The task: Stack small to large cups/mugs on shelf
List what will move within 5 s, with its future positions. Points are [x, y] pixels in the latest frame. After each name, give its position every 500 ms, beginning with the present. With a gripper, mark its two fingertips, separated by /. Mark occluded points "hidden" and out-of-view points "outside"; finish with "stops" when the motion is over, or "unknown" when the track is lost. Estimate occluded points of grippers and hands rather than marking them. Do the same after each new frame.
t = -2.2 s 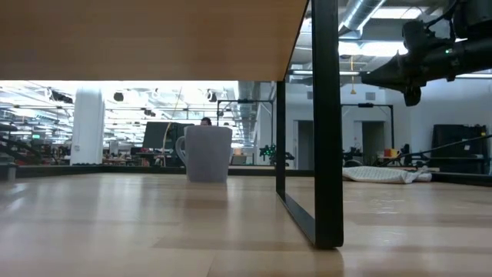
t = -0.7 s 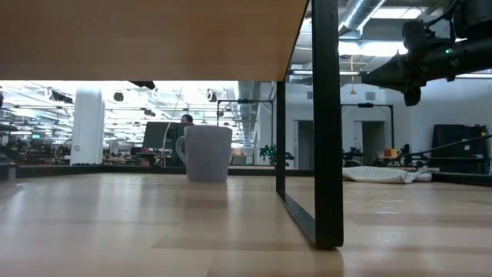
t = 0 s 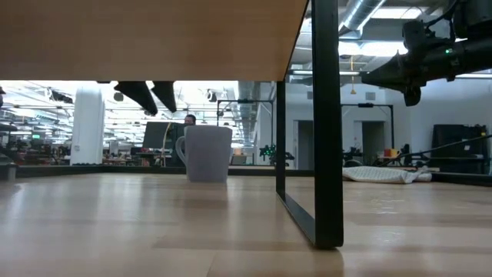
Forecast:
white mug: [206, 154] [206, 154] [206, 154] [206, 154] [206, 154] [205, 154] [204, 154] [201, 153] [191, 140] [179, 110] hidden
robot's left gripper: [174, 107]/[158, 108] [188, 108]/[168, 111] [196, 107]/[175, 113] [198, 117]/[176, 123] [200, 127]/[183, 132] [201, 136]/[190, 139] [193, 139]/[192, 139] [191, 140]/[191, 140] [186, 128]/[185, 128] [171, 99]/[171, 99] [161, 59]/[161, 58]
robot's right gripper: [361, 80]/[362, 81] [361, 80]/[362, 81] [363, 87]/[363, 88] stops

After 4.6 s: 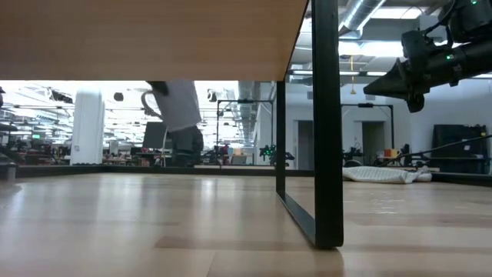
robot's left gripper: [170, 90]/[169, 90] [157, 53]/[157, 53] [122, 22]/[121, 22] outside outside outside outside outside outside outside outside
robot's right gripper: [363, 90]/[364, 92] [363, 90]/[364, 92] [364, 91]/[364, 92] [365, 93]/[366, 94] [365, 93]/[366, 95] [365, 94]/[366, 95] [366, 96]/[366, 97] [368, 102]/[368, 103] stops

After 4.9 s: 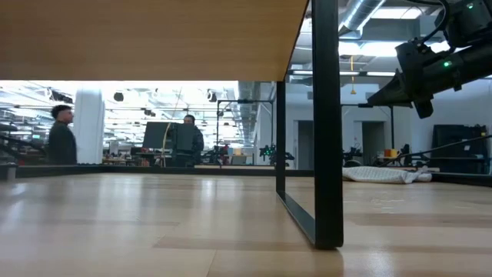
robot's left gripper: outside outside outside outside outside outside outside outside outside [102, 8]/[102, 8] [103, 12]/[103, 12]
robot's right gripper: [368, 102]/[368, 103] [368, 102]/[368, 103] [368, 102]/[368, 103] [368, 102]/[368, 103] [368, 102]/[368, 103] [368, 102]/[368, 103] [368, 102]/[368, 103] [363, 79]/[363, 81] [366, 82]/[366, 83] [353, 92]/[353, 93] [342, 105]/[343, 106]

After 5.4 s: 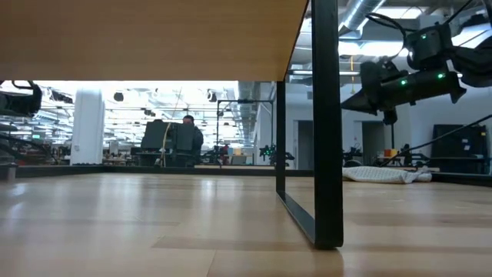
robot's left gripper: [101, 17]/[101, 17] [101, 21]/[101, 21] [99, 30]/[99, 30] [96, 41]/[96, 41] [92, 37]/[92, 37] [91, 51]/[91, 51] [88, 59]/[88, 59] [85, 65]/[85, 65] [82, 69]/[82, 69] [82, 69]/[82, 69] [77, 74]/[77, 74]
robot's right gripper: [341, 106]/[342, 107] [343, 104]/[343, 104] [345, 86]/[345, 86] [345, 85]/[345, 86] [344, 81]/[344, 81] [343, 82]/[343, 83] [343, 84]/[343, 85] [343, 90]/[344, 91] [346, 102]/[346, 102] [353, 106]/[354, 107] [357, 121]/[357, 122]

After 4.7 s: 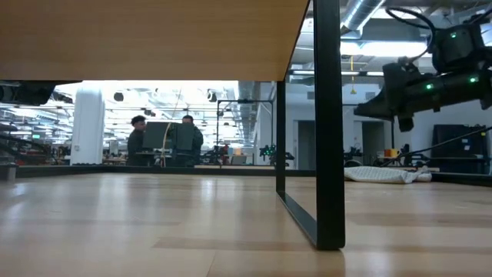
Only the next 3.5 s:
robot's right gripper: [354, 110]/[354, 111] [357, 122]/[358, 123] stops

